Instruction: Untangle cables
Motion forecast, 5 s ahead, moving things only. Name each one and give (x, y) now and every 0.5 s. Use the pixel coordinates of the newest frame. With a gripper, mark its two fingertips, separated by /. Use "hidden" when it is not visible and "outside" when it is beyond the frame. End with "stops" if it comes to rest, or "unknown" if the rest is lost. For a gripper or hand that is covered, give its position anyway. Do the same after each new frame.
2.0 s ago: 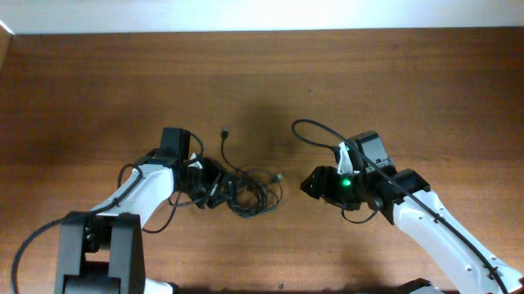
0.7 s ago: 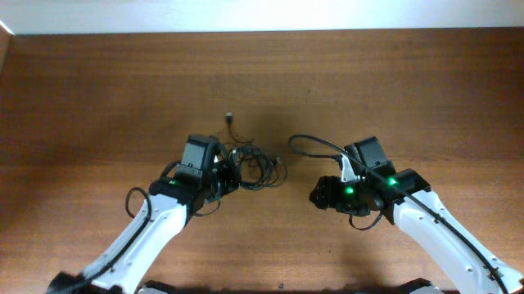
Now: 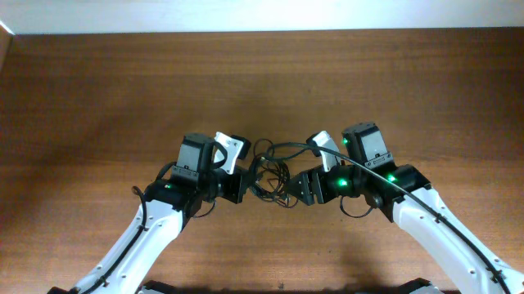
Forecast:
tangled black cables: (271, 177) (272, 177) (266, 167) (259, 154) (253, 154) (236, 161) (238, 159) (244, 155) (254, 167) (263, 179) (266, 186)
robot's left gripper: (254, 177)/(254, 177) (258, 174)/(258, 174) (234, 161)/(234, 161) (233, 157)/(233, 157) (226, 144)/(226, 144) (217, 161)/(218, 156) (222, 164)/(222, 164) (250, 163)/(250, 163) (240, 161)/(259, 168) (231, 147)/(257, 160) (253, 178)/(261, 185)
robot's right gripper: (285, 187)/(303, 179) (287, 185)/(289, 184) (336, 168)/(337, 168) (303, 170)/(326, 173) (336, 172)/(341, 173) (277, 178)/(295, 184) (264, 176)/(282, 184) (261, 168)/(276, 172) (278, 172)/(279, 172) (281, 183)/(281, 183) (280, 184)/(280, 184)

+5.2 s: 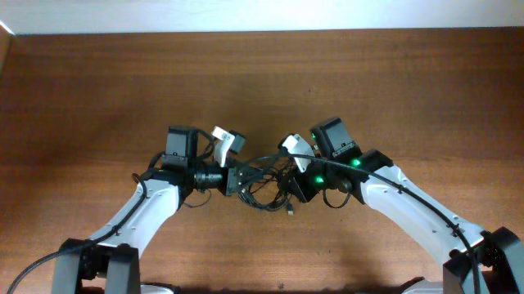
tangled black cables: (266, 188) (255, 162) (254, 170) (254, 172) (255, 170) (252, 171) (255, 158) (258, 162) (258, 162) (258, 163) (262, 165)
robot's left gripper: (261, 174)/(261, 174) (235, 158)/(236, 157) (246, 162)/(247, 162) (250, 164)/(250, 164) (254, 156)/(254, 156) (250, 152)/(250, 152) (238, 147)/(238, 147) (238, 156)/(238, 155) (245, 159)/(245, 158) (247, 150)/(247, 150) (255, 153)/(255, 153)
robot's right gripper: (279, 186)/(281, 184) (282, 185)/(289, 184) (244, 183)/(255, 169) (240, 181)/(244, 175) (262, 165)/(262, 165) (245, 180)/(258, 172) (306, 163)/(328, 176) (271, 180)/(285, 194) (268, 168)/(280, 182) (292, 176)/(292, 176) (316, 150)/(321, 153)

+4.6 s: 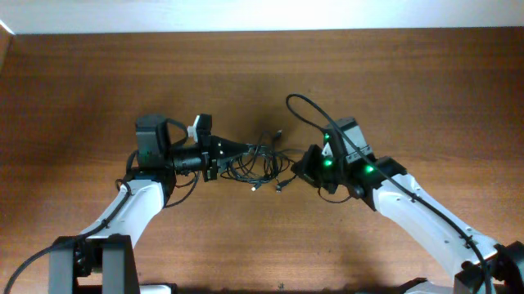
tangled black cables: (258, 163) (264, 165) (264, 158) (269, 160) (269, 161) (273, 158) (275, 152) (276, 146) stops
robot's left gripper: (246, 149)/(246, 149) (257, 153)/(257, 153) (254, 150)/(254, 150) (259, 154)/(259, 154) (272, 149)/(272, 149) (259, 150)/(259, 150) (265, 166)/(265, 166) (257, 132)/(257, 132) (257, 130)/(257, 130) (262, 136)/(262, 136) (266, 136)/(266, 136)
robot's right gripper: (297, 169)/(297, 169) (321, 151)/(334, 158) (292, 172)/(306, 174) (273, 168)/(283, 171) (268, 163)/(274, 167) (307, 138)/(307, 138) (330, 144)/(330, 145) (308, 180)/(319, 186) (293, 162)/(308, 168) (285, 156)/(298, 160) (299, 147)/(307, 149)

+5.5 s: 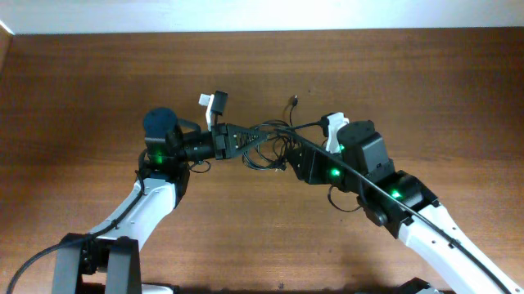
tangled black cables: (273, 146) (278, 137) (283, 127) (282, 141) (281, 156) (272, 156) (268, 155) (277, 172) (264, 170) (243, 166) (241, 167)
robot's left gripper: (265, 136)/(265, 136) (265, 140)/(265, 140) (261, 130)/(265, 128) (249, 166)/(265, 143) (213, 174)/(213, 174) (212, 117)/(212, 117) (254, 121)/(254, 121) (269, 149)/(269, 149) (222, 176)/(222, 176) (194, 169)/(203, 140) (182, 194)/(205, 168)
robot's right gripper: (288, 154)/(303, 155) (286, 136)/(295, 136) (300, 126)/(300, 126) (284, 142)/(284, 142) (303, 157)/(303, 157) (321, 164)/(322, 164) (282, 159)/(283, 159) (275, 156)/(303, 155) (301, 172)/(341, 180) (300, 175)/(339, 184) (300, 179)/(340, 188)

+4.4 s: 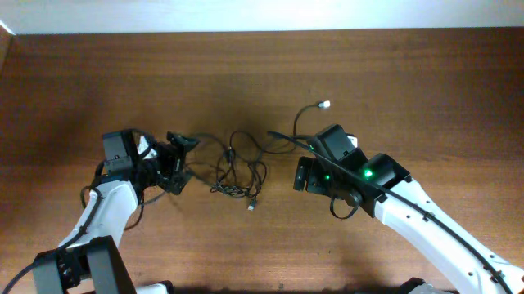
tangled black cables: (243, 166) (241, 167) (241, 165) (247, 150) (252, 136) (258, 136) (264, 137) (268, 141) (272, 145) stops
robot's left gripper: (191, 173)/(199, 141) (178, 178)/(202, 155) (221, 211)/(229, 190) (238, 172)/(238, 172) (245, 164)/(245, 164) (248, 166)/(249, 166) (258, 155)/(258, 155) (217, 147)/(225, 145) (218, 153)/(234, 128) (256, 144)/(255, 115) (262, 134)/(262, 133)
robot's right gripper: (300, 175)/(339, 183) (302, 178)/(341, 187) (300, 187)/(339, 196) (275, 189)/(306, 198) (258, 176)/(287, 187) (269, 160)/(297, 172) (269, 157)/(297, 168) (306, 160)/(330, 164) (282, 175)/(304, 170) (286, 178)/(309, 173) (285, 179)/(307, 175)

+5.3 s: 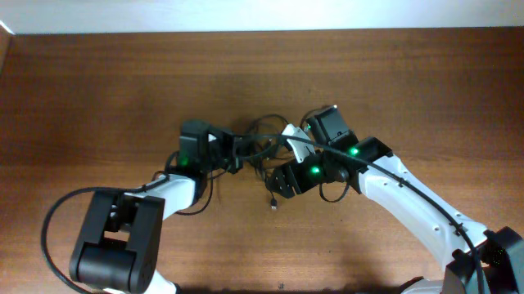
tangled black cables: (270, 149) (268, 161) (267, 163) (267, 163) (264, 166) (260, 168) (257, 170) (256, 174) (256, 177) (215, 166) (222, 167)
robot's left gripper: (256, 137)/(256, 136) (251, 156)/(252, 152) (250, 157)/(250, 150) (250, 157)/(250, 150) (240, 161)/(239, 139) (229, 152)/(229, 146) (232, 160)/(232, 153) (233, 161)/(233, 152) (234, 166)/(235, 155) (144, 140)/(144, 140) (200, 150)/(200, 150)
robot's right gripper: (268, 185)/(288, 175) (271, 169)/(292, 157) (252, 174)/(266, 159) (251, 172)/(257, 164) (269, 190)/(269, 190) (262, 185)/(276, 168) (238, 172)/(245, 164) (234, 181)/(238, 177) (279, 191)/(279, 191) (352, 166)/(353, 166) (234, 210)/(255, 195)

